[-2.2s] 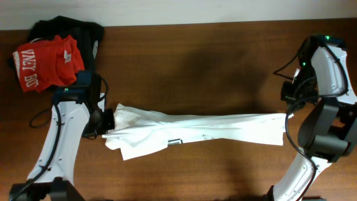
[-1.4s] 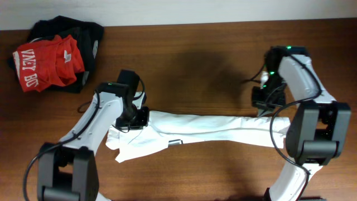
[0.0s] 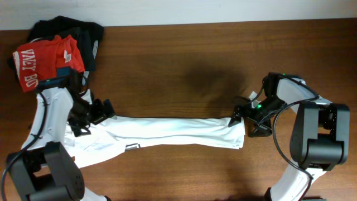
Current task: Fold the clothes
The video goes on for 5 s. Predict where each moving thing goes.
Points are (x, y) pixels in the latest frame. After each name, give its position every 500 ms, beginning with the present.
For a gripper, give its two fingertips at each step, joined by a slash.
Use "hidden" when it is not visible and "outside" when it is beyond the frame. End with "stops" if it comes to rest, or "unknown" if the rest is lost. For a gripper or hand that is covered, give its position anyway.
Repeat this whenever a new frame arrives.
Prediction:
white t-shirt: (151, 136) (162, 134) (165, 133) (153, 136) stops
robot's left gripper: (91, 131)/(114, 117) (109, 126)/(134, 117) (110, 124)/(135, 115) stops
robot's right gripper: (229, 126)/(250, 136) (244, 129)/(244, 130) (219, 117)/(220, 117) (173, 125)/(186, 124) (173, 120)/(192, 113) (175, 128)/(186, 123) (182, 128)/(182, 128) (162, 130)/(175, 125) (167, 128)/(183, 122) (173, 126)/(173, 126) (171, 135)/(171, 135)

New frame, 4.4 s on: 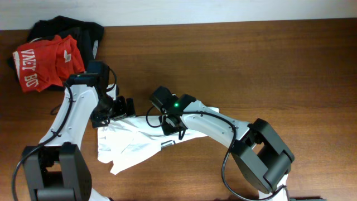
white t-shirt: (154, 135) (153, 136) (153, 137) (163, 136) (172, 134) (181, 133) (168, 130) (161, 129) (172, 130) (179, 131) (184, 132)
robot's left gripper: (109, 123)/(134, 115) (109, 123)/(134, 115) (109, 123)/(134, 115) (108, 123)/(134, 115) (108, 125)/(134, 117) (115, 133)/(134, 124) (140, 135)/(141, 134) (126, 115)/(126, 115) (193, 129)/(193, 129) (202, 119)/(219, 124) (146, 122)/(170, 121)
robot's right gripper: (173, 126)/(173, 126) (173, 132)/(173, 131) (171, 143)/(185, 138) (206, 122)/(206, 122) (248, 117)/(249, 117) (259, 105)/(289, 114) (259, 108)/(288, 117) (256, 113)/(284, 122) (252, 117)/(279, 127) stops

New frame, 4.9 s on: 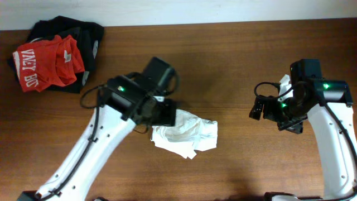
white t-shirt: (184, 132) (184, 132) (185, 133) (186, 131) (186, 129) (187, 130) (219, 129) (230, 128) (236, 126) stops
robot's left gripper: (153, 118)/(176, 119) (158, 127)/(175, 125) (194, 114)/(194, 114) (196, 104)/(222, 107) (99, 117)/(127, 106) (100, 125)/(127, 114) (100, 124)/(128, 114) (101, 126)/(128, 115) (103, 127)/(129, 116) (190, 110)/(190, 110) (216, 125)/(216, 125)
robot's right gripper: (251, 115)/(278, 125) (251, 115)/(278, 125) (251, 115)/(278, 125) (251, 115)/(278, 125) (204, 127)/(222, 126) (198, 138)/(198, 138) (233, 128)/(234, 128) (248, 105)/(248, 105) (238, 112)/(238, 112) (255, 106)/(255, 106) (261, 112)/(261, 112)

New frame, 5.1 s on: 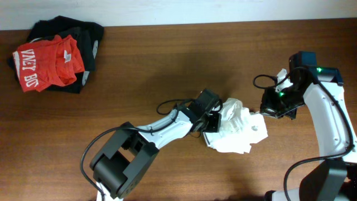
white t-shirt: (235, 127) (190, 128) (187, 128) (210, 125) (220, 124) (223, 124) (234, 124) (245, 125) (248, 125) (254, 128) (256, 130)
robot's left gripper: (213, 125)/(213, 125) (148, 113)/(169, 114) (107, 123)/(135, 114) (105, 123)/(133, 114) (105, 123)/(133, 114) (104, 122)/(133, 113) (104, 122)/(133, 113) (104, 122)/(133, 114) (109, 121)/(137, 112) (112, 122)/(139, 113) (141, 118)/(168, 116)
robot's right gripper: (261, 112)/(261, 112) (229, 114)/(231, 114) (191, 126)/(191, 125) (219, 115)/(219, 115) (247, 126)/(267, 129) (228, 118)/(239, 119) (241, 111)/(241, 111) (270, 131)/(275, 133) (270, 110)/(282, 115) (268, 130)/(278, 136) (298, 112)/(320, 130)

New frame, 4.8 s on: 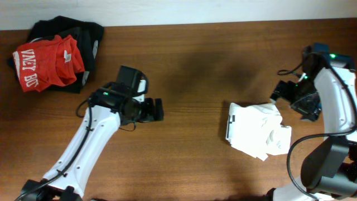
white t-shirt: (257, 130) (254, 129) (244, 126) (207, 118) (200, 117) (181, 101) (135, 69) (84, 47) (59, 46) (56, 52) (57, 55)
robot's left gripper: (137, 116)/(163, 113) (141, 117)/(167, 115) (141, 117)/(167, 115) (143, 113)/(169, 111) (171, 107)/(189, 112) (177, 108)/(177, 109) (112, 71)/(112, 71) (60, 42)/(61, 41) (32, 46)/(33, 45) (14, 60)/(32, 48) (55, 51)/(56, 51)
robot's right gripper: (276, 104)/(302, 119) (302, 138)/(302, 138) (275, 139)/(275, 139) (230, 131)/(233, 132) (238, 116)/(262, 126) stops

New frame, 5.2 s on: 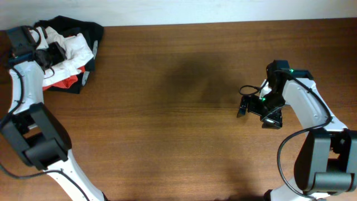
robot's left gripper: (51, 53)/(62, 49) (42, 68)/(71, 56) (79, 139)/(112, 136) (115, 172)/(142, 179) (117, 121)/(147, 143) (97, 119)/(130, 127) (92, 127)/(122, 128) stops
robot's right gripper: (238, 116)/(262, 126) (238, 116)/(262, 126) (238, 116)/(262, 126) (238, 116)/(262, 126) (238, 116)/(262, 126) (238, 116)/(262, 126) (238, 116)/(262, 126) (238, 116)/(262, 126) (251, 103)/(278, 111) (272, 140)/(305, 140) (258, 136)/(288, 132)

